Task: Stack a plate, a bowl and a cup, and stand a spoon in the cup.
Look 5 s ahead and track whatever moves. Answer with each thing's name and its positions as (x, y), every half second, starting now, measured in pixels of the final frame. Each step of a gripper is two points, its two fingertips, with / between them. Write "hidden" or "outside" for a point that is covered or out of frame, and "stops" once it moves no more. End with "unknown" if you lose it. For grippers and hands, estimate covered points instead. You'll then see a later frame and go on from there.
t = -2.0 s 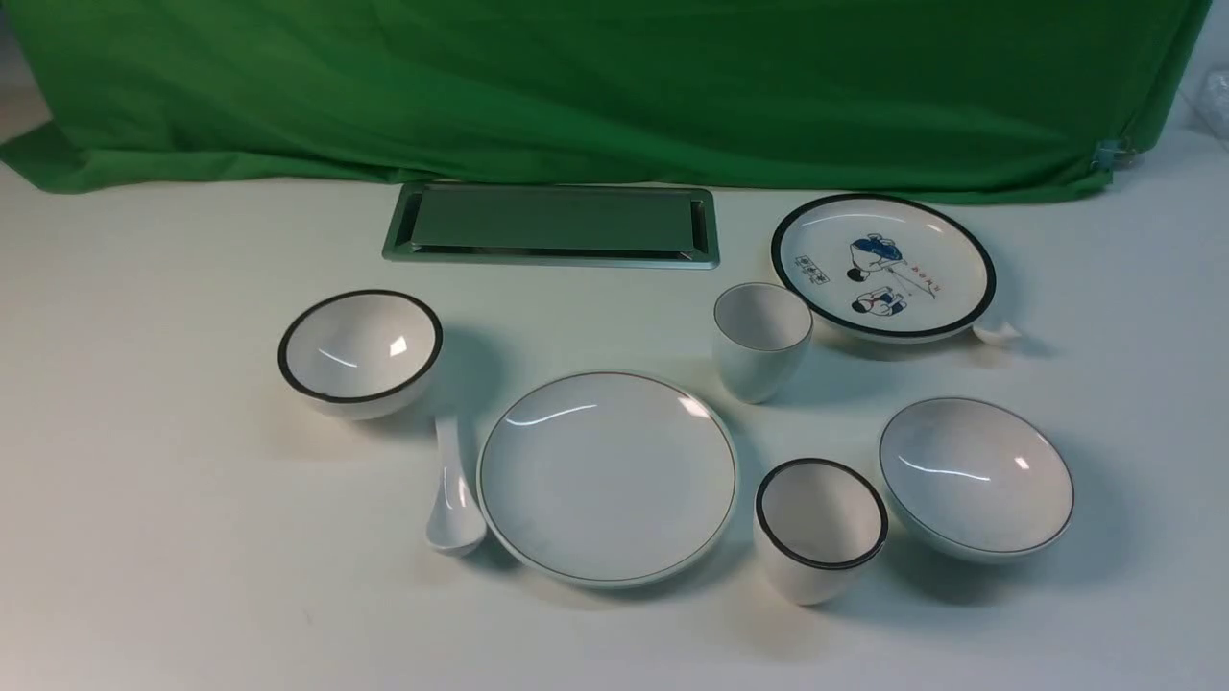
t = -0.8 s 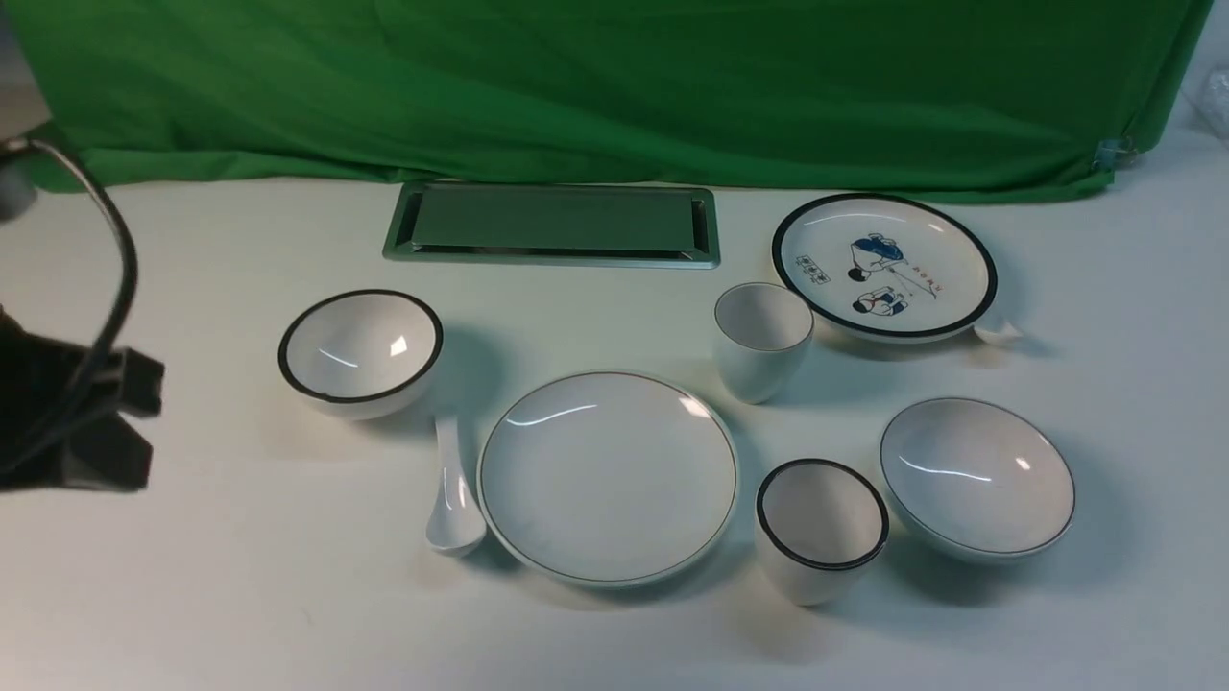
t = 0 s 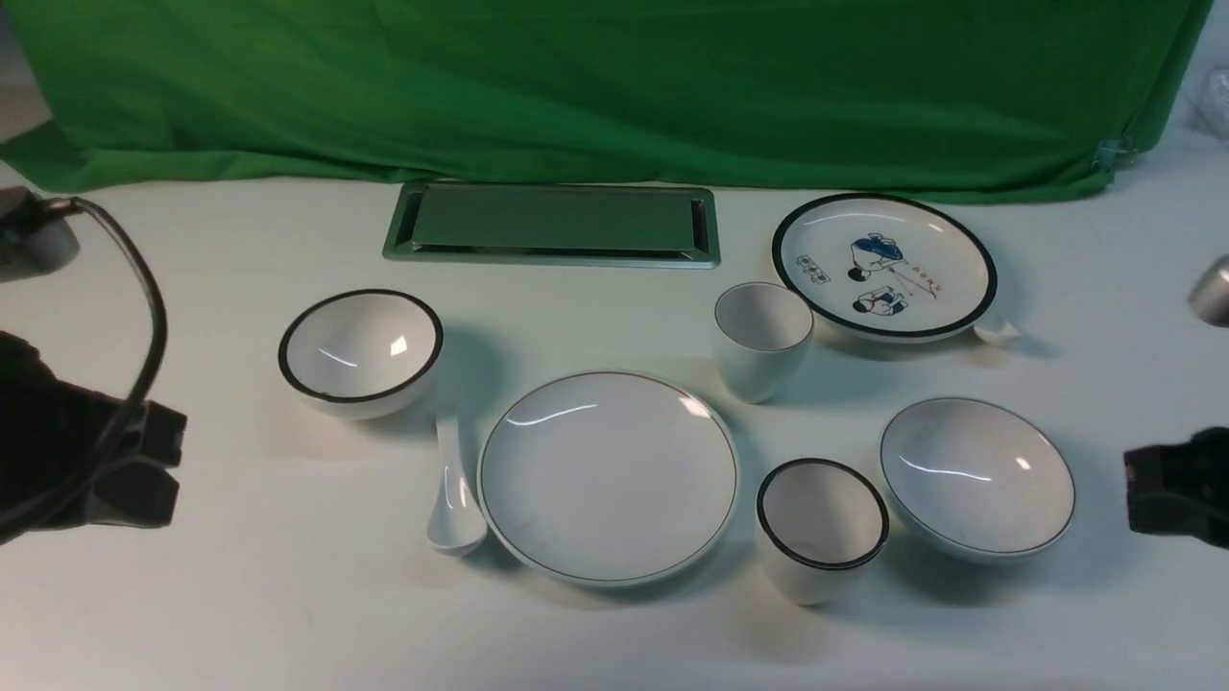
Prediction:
white thin-rimmed bowl: (975, 480) (975, 480) (966, 443) (726, 371) (625, 364) (617, 401) (608, 438) (605, 453) stops
white thin-rimmed cup: (762, 342) (762, 342) (762, 342) (762, 342) (762, 342) (762, 342) (762, 342) (762, 324) (675, 326) (613, 356) (606, 392)
robot's right gripper: (1135, 430)/(1142, 431) (1000, 403)/(1080, 407) (1005, 390)/(1018, 391) (823, 171)/(834, 172) (632, 356)/(641, 355) (622, 380)/(653, 376) (709, 177)/(776, 165) (723, 293)/(768, 288) (709, 190)/(720, 189) (572, 364)/(585, 358) (570, 329)/(614, 309)

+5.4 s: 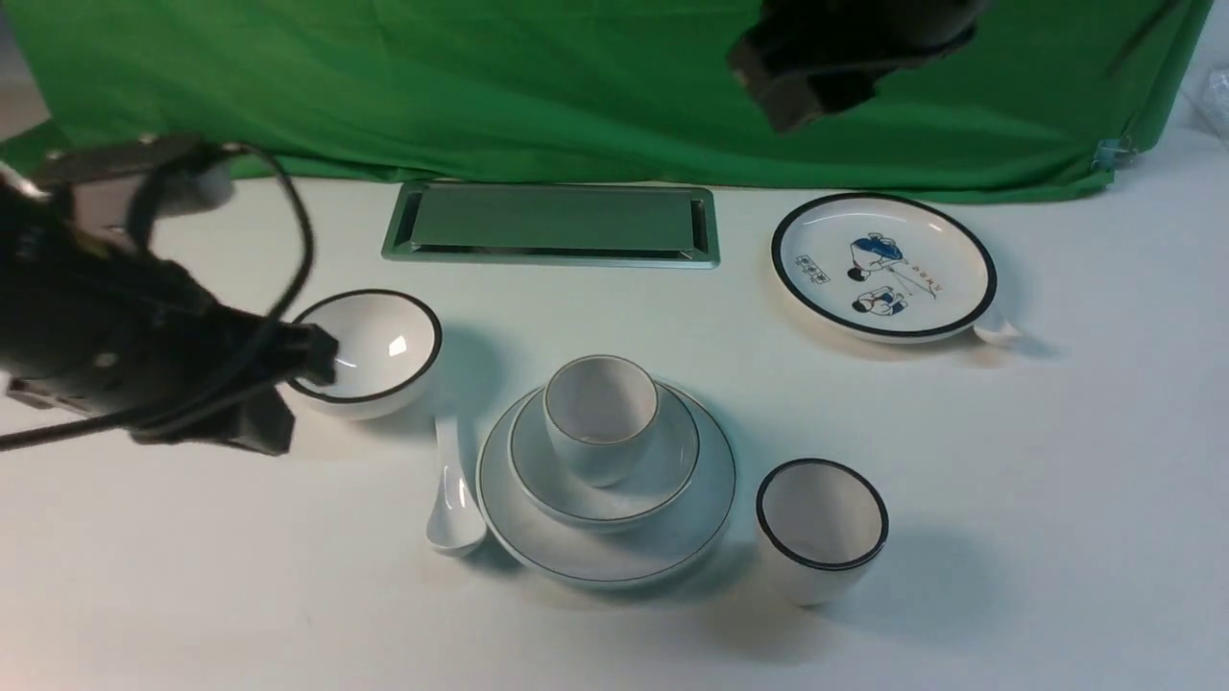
white ceramic spoon: (453, 491) (453, 491) (453, 491) (455, 486) (461, 459) (510, 396) (623, 277) (642, 276) (637, 304) (633, 332) (627, 362)
robot's left gripper: (273, 427)/(273, 427) (417, 426)/(449, 423) (427, 435)/(474, 425) (428, 451)/(469, 442) (420, 458)/(438, 455) (525, 275)/(544, 275) (675, 200)/(691, 210) (684, 225)/(697, 234) (663, 247)/(676, 257) (648, 287)/(661, 296) (649, 280)/(683, 303)
robot's right gripper: (721, 36)/(782, 9) (1118, 73)/(1161, 61) (1167, 44)/(1213, 31) stops

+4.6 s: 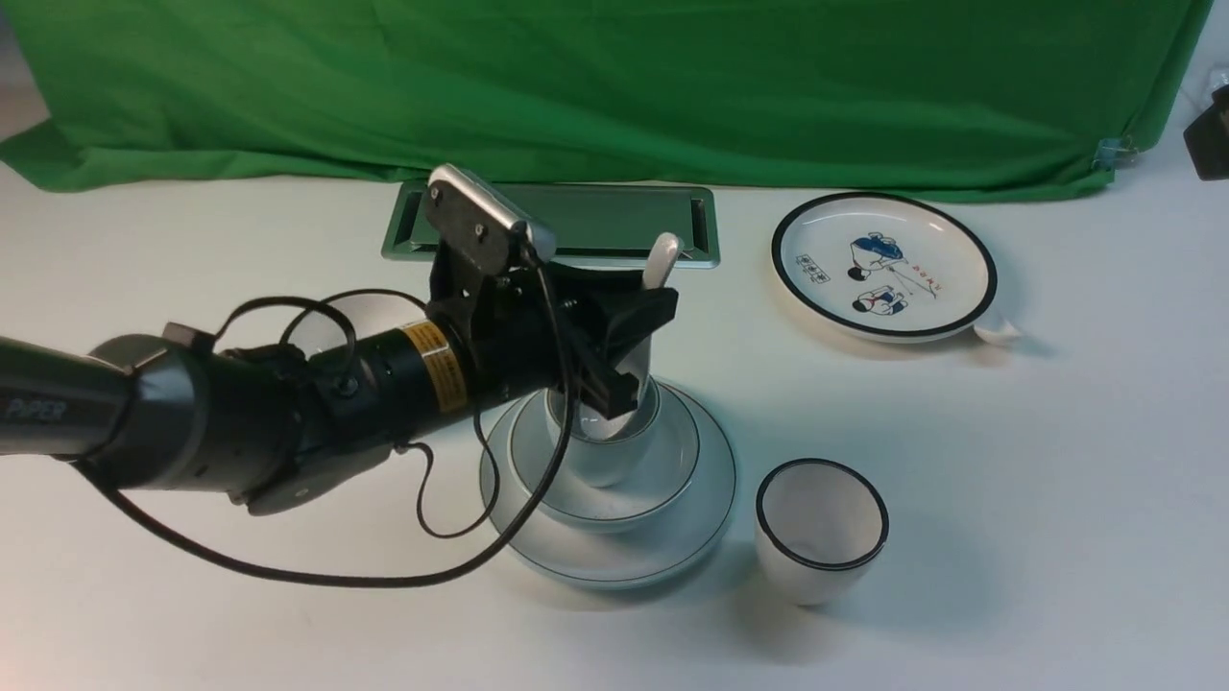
white ceramic spoon: (632, 338) (626, 369) stops
robot's left gripper: (656, 289)/(668, 298) (650, 276)/(689, 302) (446, 163)/(447, 164) (184, 451)/(185, 451) (184, 468)/(185, 468) (188, 467)/(189, 468) (10, 497)/(12, 498) outside stops
robot's right gripper: (1162, 42)/(1209, 30) (1164, 41)/(1211, 28) outside stops

